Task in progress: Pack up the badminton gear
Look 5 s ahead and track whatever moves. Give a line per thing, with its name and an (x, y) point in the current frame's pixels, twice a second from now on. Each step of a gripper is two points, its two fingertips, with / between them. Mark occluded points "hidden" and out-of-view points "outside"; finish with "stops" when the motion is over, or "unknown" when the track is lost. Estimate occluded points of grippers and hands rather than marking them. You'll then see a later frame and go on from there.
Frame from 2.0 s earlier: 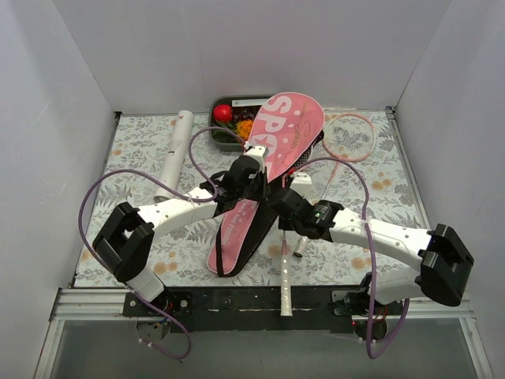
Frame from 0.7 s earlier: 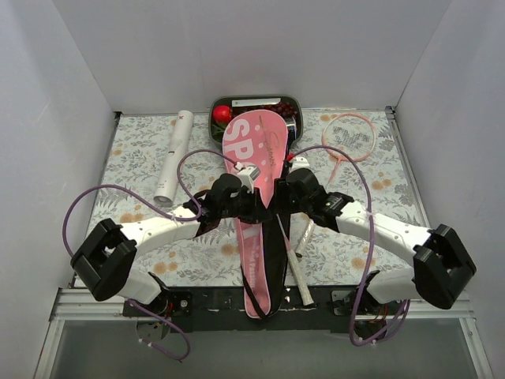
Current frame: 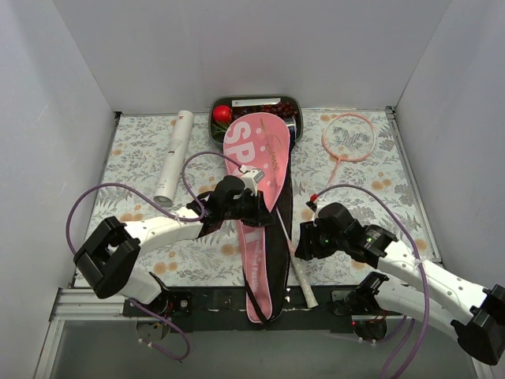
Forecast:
pink racket bag: (260, 202) (262, 201) (259, 203) (256, 203) (264, 193) (274, 186) (282, 184) (286, 188) (290, 193) (283, 207) (277, 221)
pink badminton racket: (278, 212) (279, 211) (276, 212) (271, 213) (271, 208) (277, 201) (281, 197) hidden hidden hidden hidden
robot's left gripper: (275, 221)/(276, 222) (275, 220)/(276, 220) (273, 223)/(274, 223) (272, 223)/(274, 224) (277, 218)/(278, 218) (280, 219)/(281, 219) (278, 218)/(279, 218) (279, 225)/(279, 226) (280, 239)/(281, 239) (277, 222)/(278, 222) (270, 217)/(270, 217)
robot's right gripper: (295, 253)/(307, 251) (297, 273)/(304, 272) (297, 272)/(297, 272) (286, 271)/(287, 271) (271, 269)/(272, 269) (265, 265)/(266, 265) (258, 262)/(260, 262) (251, 244)/(251, 244) (256, 236)/(256, 236) (263, 248)/(267, 248) (268, 243)/(274, 241)

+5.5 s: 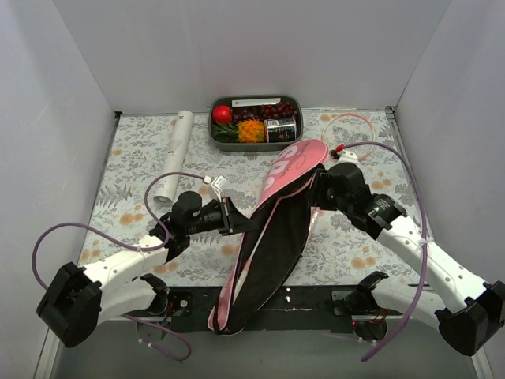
pink racket bag: (270, 235) (258, 240) (257, 241) (258, 241) (258, 241) (258, 239) (258, 235) (260, 233) (262, 231) (266, 231) (281, 226)
pink badminton racket: (268, 229) (257, 235) (256, 236) (257, 236) (257, 236) (257, 235) (258, 232) (260, 230) (262, 229) (265, 228) (278, 215)
pink badminton racket: (332, 180) (332, 180) (328, 179) (329, 179) (330, 179) (329, 171) (327, 165) (317, 223) (315, 241) (317, 231) (340, 212)
robot's left gripper: (257, 226)/(258, 226) (245, 233)/(246, 233) (245, 235)/(245, 234) (246, 236)/(247, 235) (246, 235)/(247, 235) (248, 234)/(249, 233) (253, 228)/(254, 228) (258, 226)/(259, 226) (262, 224)/(262, 223) (264, 220)/(265, 219) (269, 211)/(270, 211)
robot's right gripper: (308, 194)/(320, 196) (337, 194)/(348, 199) (327, 186)/(337, 190) (327, 174)/(337, 178) (328, 182)/(328, 182) (331, 171)/(331, 171) (322, 173)/(322, 173) (319, 226)/(319, 226) (313, 242)/(313, 242) (315, 233)/(315, 233) (338, 213)/(338, 213)

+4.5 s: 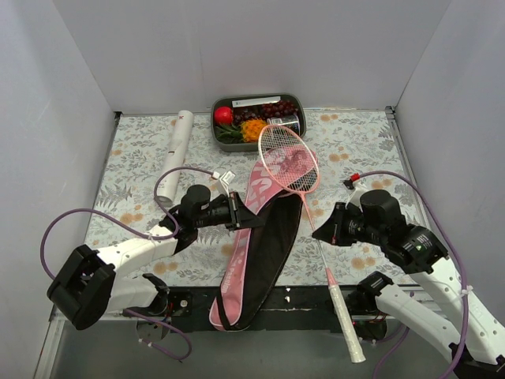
pink racket bag: (264, 231) (281, 229) (283, 188) (280, 169) (274, 165) (275, 163) (275, 163) (273, 173) (268, 182) (263, 190) (261, 200)
pink badminton racket: (264, 229) (278, 218) (279, 185) hidden hidden hidden hidden hidden hidden hidden (263, 212)
pink badminton racket: (315, 232) (336, 213) (349, 208) (340, 218) (327, 230) (321, 238) (310, 226) (296, 203) (285, 203) (276, 205) (270, 210)
robot's left gripper: (263, 221)/(264, 221) (269, 212)/(270, 212) (274, 176)/(275, 176) (263, 171)/(265, 172) (263, 171)/(265, 171) (268, 163)/(270, 163) (269, 163)/(270, 163) (271, 183)/(272, 183) (271, 181)/(272, 180) (269, 186)/(269, 185) (270, 212)/(270, 211)
robot's right gripper: (314, 234)/(314, 234) (336, 215)/(336, 215) (348, 211)/(348, 211) (331, 219)/(331, 219) (325, 236)/(325, 236) (322, 239)/(322, 239) (310, 226)/(310, 226) (294, 198)/(294, 198) (272, 182)/(272, 182) (265, 179)/(265, 179) (263, 190)/(268, 190)

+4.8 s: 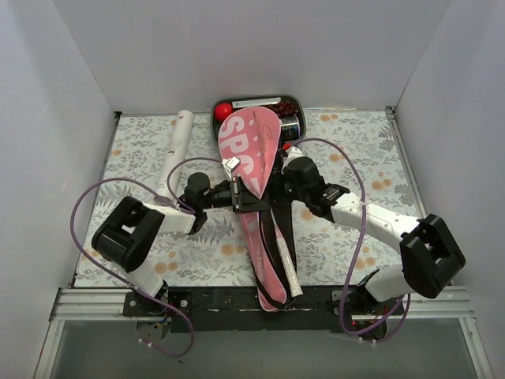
pink racket bag: (260, 196) (263, 207) (264, 209) (266, 211) (270, 212) (275, 213) (275, 213) (275, 213) (279, 206) (289, 190) (283, 199)
pink badminton racket: (262, 208) (264, 218) (265, 220) (267, 221) (269, 221) (271, 221) (271, 221) (271, 221) (276, 213) (287, 194) (280, 201)
pink badminton racket: (271, 207) (268, 216) (267, 220) (268, 221) (270, 221) (271, 221) (271, 221) (271, 221) (276, 213) (288, 194) (280, 201)
robot's left gripper: (269, 208)/(269, 208) (269, 219)/(269, 218) (268, 222)/(268, 222) (268, 224)/(268, 223) (267, 227)/(267, 226) (267, 227)/(267, 227) (267, 227)/(267, 227) (267, 227)/(267, 227) (267, 227)/(267, 227) (273, 200)/(273, 200) (254, 203)/(255, 203)
robot's right gripper: (265, 193)/(267, 193) (273, 193)/(281, 191) (290, 236)/(296, 234) (286, 258)/(287, 257) (264, 281)/(265, 280) (280, 244)/(292, 241) (310, 220)/(325, 221) (299, 215)/(311, 215) (292, 212)/(292, 212) (303, 165)/(303, 165) (310, 194)/(310, 194)

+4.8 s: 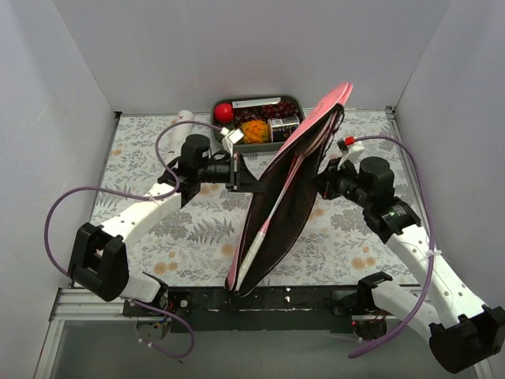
pink racket bag: (287, 192) (278, 210) (280, 221) (284, 224) (278, 223) (275, 223) (271, 223) stops
pink badminton racket: (283, 194) (274, 211) (276, 221) (282, 224) hidden hidden hidden hidden hidden hidden hidden
pink badminton racket: (284, 194) (274, 211) (276, 221) (282, 224) hidden hidden hidden hidden hidden hidden hidden
robot's left gripper: (265, 190)/(266, 190) (250, 201)/(251, 201) (255, 188)/(256, 188) (268, 227)/(269, 228) (267, 233)/(269, 234) (264, 233)/(266, 234) (256, 236)/(258, 237) stops
robot's right gripper: (309, 179)/(309, 179) (307, 201)/(307, 201) (310, 223)/(310, 223) (297, 236)/(304, 237) (308, 222)/(320, 222) (338, 223)/(349, 225) (346, 220)/(352, 222) (344, 220)/(347, 221) (344, 220)/(346, 222) (345, 216)/(348, 217) (344, 220)/(346, 222)

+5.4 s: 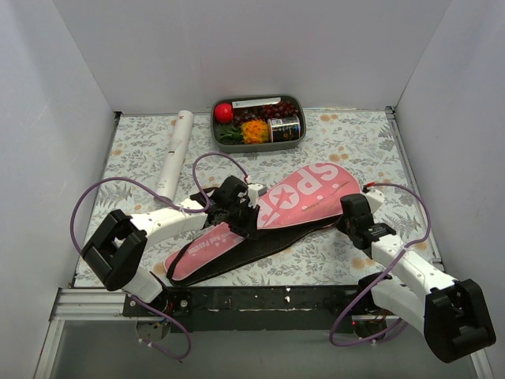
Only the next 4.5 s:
robot's left gripper: (256, 237)/(258, 238) (257, 237)/(258, 238) (256, 241)/(257, 241) (265, 238)/(267, 239) (272, 234)/(273, 234) (267, 234)/(268, 235) (262, 234)/(264, 235) stops
robot's right gripper: (343, 221)/(345, 222) (342, 221)/(342, 221) (321, 230)/(321, 230) (283, 246)/(283, 246) (276, 248)/(276, 248) (311, 221)/(321, 221) (319, 224)/(329, 223) (320, 222)/(329, 220) (317, 221)/(323, 220) (319, 218)/(319, 218)

